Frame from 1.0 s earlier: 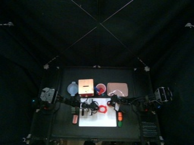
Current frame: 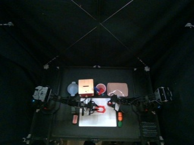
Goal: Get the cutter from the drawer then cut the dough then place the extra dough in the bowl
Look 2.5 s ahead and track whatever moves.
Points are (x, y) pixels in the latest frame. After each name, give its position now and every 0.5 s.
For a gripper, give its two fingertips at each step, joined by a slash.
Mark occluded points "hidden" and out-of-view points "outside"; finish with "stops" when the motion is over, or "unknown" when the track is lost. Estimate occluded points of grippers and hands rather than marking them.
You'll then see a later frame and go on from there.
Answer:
red ring cutter: (101, 109) (101, 109) (101, 109) (99, 108) (89, 103) (82, 99)
left gripper: (98, 106)/(99, 109) (99, 106)/(99, 109) (99, 106)/(100, 108) (98, 105)/(98, 106) (89, 100)/(88, 101) (81, 96)/(81, 98)

